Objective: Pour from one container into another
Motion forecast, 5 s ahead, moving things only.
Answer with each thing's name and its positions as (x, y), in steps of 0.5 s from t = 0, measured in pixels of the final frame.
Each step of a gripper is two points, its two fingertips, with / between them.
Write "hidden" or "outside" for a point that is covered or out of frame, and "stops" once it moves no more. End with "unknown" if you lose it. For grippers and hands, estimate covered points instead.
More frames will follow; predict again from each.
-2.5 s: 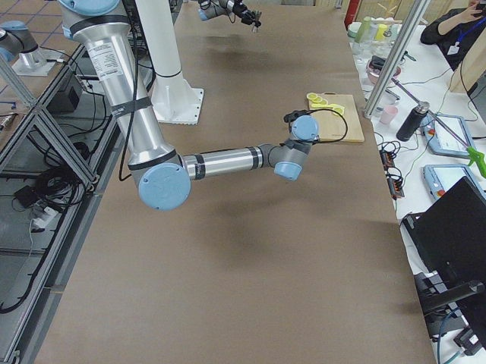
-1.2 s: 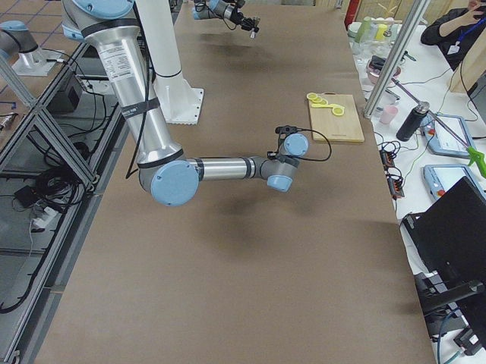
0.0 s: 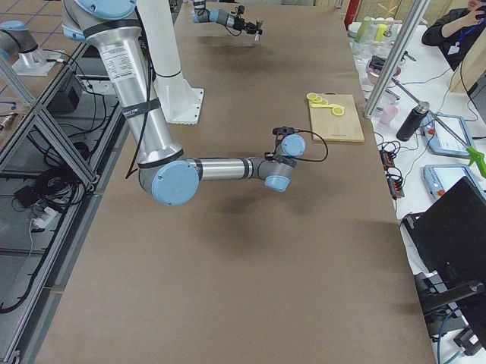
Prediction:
robot's left gripper: (267, 40)/(267, 41) (268, 40)/(268, 42) (269, 41)/(269, 43) (270, 42)/(270, 44) (270, 42)/(270, 44) (269, 42)/(269, 46) (267, 39)/(267, 47) (265, 34)/(265, 42) (265, 32)/(265, 39) (265, 31)/(265, 38) (272, 26)/(268, 33)
robot's right gripper: (273, 159)/(283, 159) (273, 158)/(284, 157) (271, 157)/(288, 156) (270, 155)/(289, 154) (275, 146)/(295, 146) (297, 136)/(318, 139) (320, 140)/(339, 151) (319, 165)/(332, 183) (303, 197)/(307, 220) (278, 221)/(275, 247) (263, 234)/(259, 261)

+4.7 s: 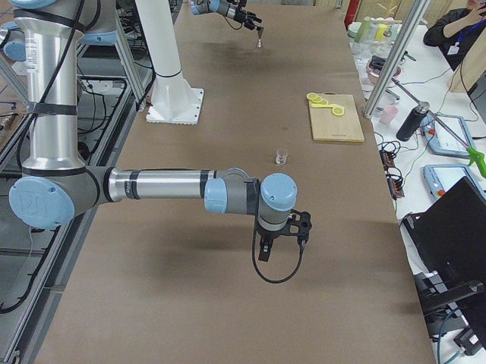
robot's left gripper: (267, 30)/(266, 37) (274, 24)/(269, 32) (276, 25)/(272, 32) (277, 19)/(277, 25) (281, 14)/(282, 21) (278, 1)/(276, 8) outside/(270, 4) outside/(268, 3) outside/(269, 3) stops

